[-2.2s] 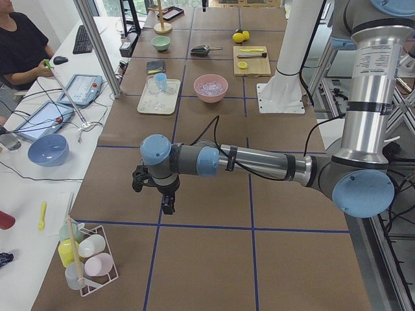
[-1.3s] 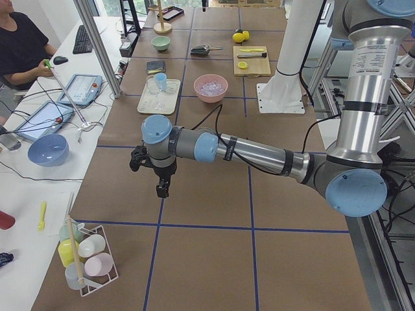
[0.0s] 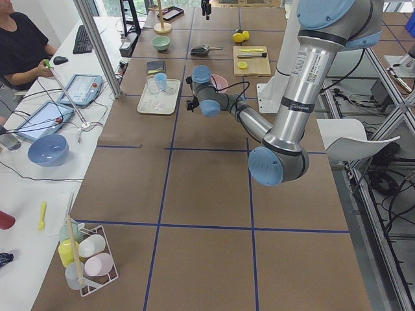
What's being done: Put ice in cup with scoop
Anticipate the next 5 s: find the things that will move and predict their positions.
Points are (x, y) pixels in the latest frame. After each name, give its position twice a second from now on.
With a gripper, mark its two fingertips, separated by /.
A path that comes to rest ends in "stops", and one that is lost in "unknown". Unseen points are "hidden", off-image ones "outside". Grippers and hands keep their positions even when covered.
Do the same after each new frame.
robot's left gripper: (193, 110)/(208, 106) (202, 110)/(217, 107) (208, 110)/(222, 108) (208, 110)/(223, 108) (208, 109)/(223, 107) (208, 109)/(223, 107) (208, 109)/(223, 107) (208, 109)/(223, 107) (208, 110)/(223, 108) (208, 109)/(223, 107) (205, 107)/(220, 106)
robot's right gripper: (209, 22)/(205, 18) (211, 23)/(208, 20) (217, 29)/(216, 26) (218, 41)/(220, 36) (219, 49)/(221, 43) (219, 53)/(221, 46) (219, 55)/(221, 48) (219, 54)/(220, 51) (219, 51)/(219, 49) (221, 45)/(220, 44) (222, 44)/(221, 43)

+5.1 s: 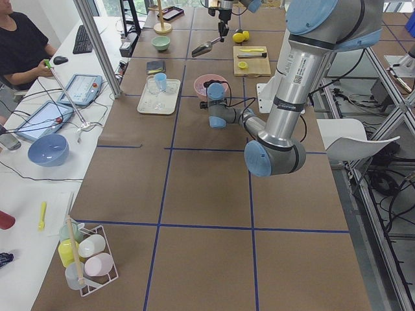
metal scoop: (205, 47) (206, 52) (208, 57) (209, 60) (211, 61) (215, 63) (219, 67) (219, 70) (217, 73) (217, 76) (216, 77)
robot's right gripper: (222, 44)/(221, 43) (222, 44)/(220, 43) (223, 43)/(221, 42) (222, 44)/(219, 43) (220, 41)/(217, 40) (223, 44)/(220, 43) (225, 47)/(222, 47) (225, 53)/(222, 52) (224, 59)/(221, 59) (225, 62)/(222, 61) (226, 65)/(223, 64)

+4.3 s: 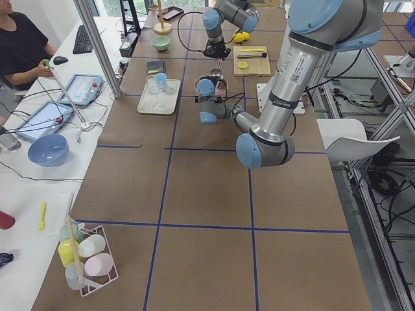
metal scoop: (217, 75) (216, 76) (216, 78) (216, 78) (215, 78) (215, 78) (215, 77) (216, 75) (217, 73) (217, 70) (205, 67)

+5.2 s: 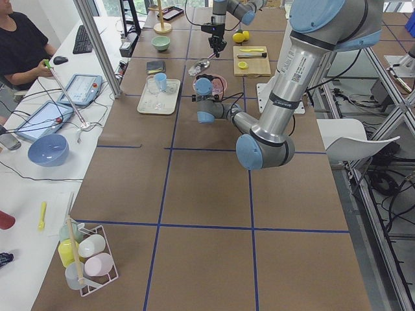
metal scoop: (201, 65) (190, 63) (178, 61) (171, 60) (170, 60) (169, 60) (167, 60) (167, 57) (168, 52) (172, 46) (180, 39)
robot's left gripper: (199, 101)/(213, 101) (198, 101)/(212, 101) (198, 103)/(212, 103) (198, 103)/(212, 103) (198, 104)/(212, 103) (198, 104)/(212, 104) (198, 104)/(212, 104) (198, 105)/(212, 104) (197, 105)/(212, 105) (193, 106)/(208, 105) (175, 121)/(191, 120)
robot's right gripper: (219, 59)/(216, 58) (205, 53)/(203, 52) (192, 51)/(190, 50) (188, 50)/(186, 48) (186, 48)/(184, 47) (184, 48)/(182, 47) (181, 46)/(179, 45) (179, 45)/(177, 44) (178, 39)/(176, 39) (190, 34)/(189, 33) (202, 30)/(201, 29)

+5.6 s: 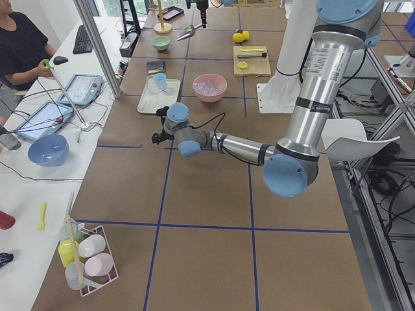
metal scoop: (189, 31) (194, 36) (198, 41) (201, 45) (203, 49) stops
robot's left gripper: (156, 151)/(173, 147) (153, 177)/(167, 166) (157, 189)/(168, 173) (162, 188)/(172, 171) (164, 188)/(174, 171) (165, 188)/(174, 171) (165, 194)/(173, 175) (166, 208)/(175, 188) (172, 217)/(180, 195) stops
robot's right gripper: (206, 30)/(206, 28) (210, 33)/(210, 31) (214, 42)/(215, 40) (218, 47)/(218, 45) (220, 48)/(220, 45) (219, 48)/(219, 42) (210, 35)/(209, 28) (204, 20)/(203, 14) (205, 15)/(204, 9) stops

